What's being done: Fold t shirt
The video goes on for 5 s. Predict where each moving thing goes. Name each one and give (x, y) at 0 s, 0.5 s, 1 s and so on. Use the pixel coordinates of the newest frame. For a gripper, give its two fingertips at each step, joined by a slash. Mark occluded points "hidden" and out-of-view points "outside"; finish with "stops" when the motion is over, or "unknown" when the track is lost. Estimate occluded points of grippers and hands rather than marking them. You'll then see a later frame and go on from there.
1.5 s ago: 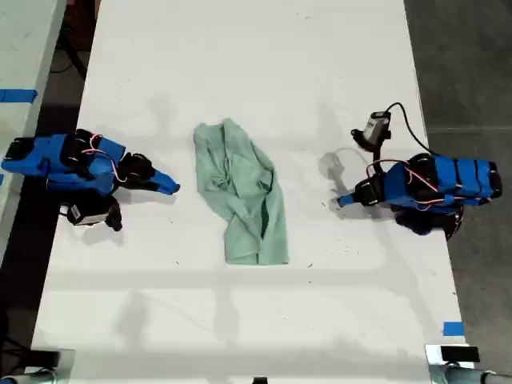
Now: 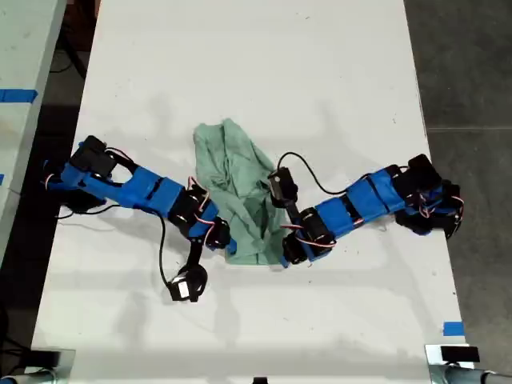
green t-shirt: (242, 192) (242, 192) (241, 194) (236, 189) (237, 180) (239, 176) (244, 176) (249, 177) stops
robot's left gripper: (222, 251)/(234, 254) (234, 245)/(246, 248) (235, 261)/(235, 261) (236, 252)/(236, 252) (219, 169)/(220, 169) (195, 166)/(195, 166) (206, 158)/(218, 159) (169, 131)/(176, 128) (167, 188)/(170, 186) (174, 188)/(175, 187) (175, 189)/(179, 187)
robot's right gripper: (300, 252)/(286, 258) (287, 246)/(266, 253) (283, 247)/(280, 248) (273, 233)/(270, 234) (254, 157)/(252, 158) (259, 159)/(257, 160) (269, 151)/(252, 159) (326, 142)/(310, 144) (353, 208)/(341, 209) (345, 210)/(339, 212) (345, 210)/(340, 213)

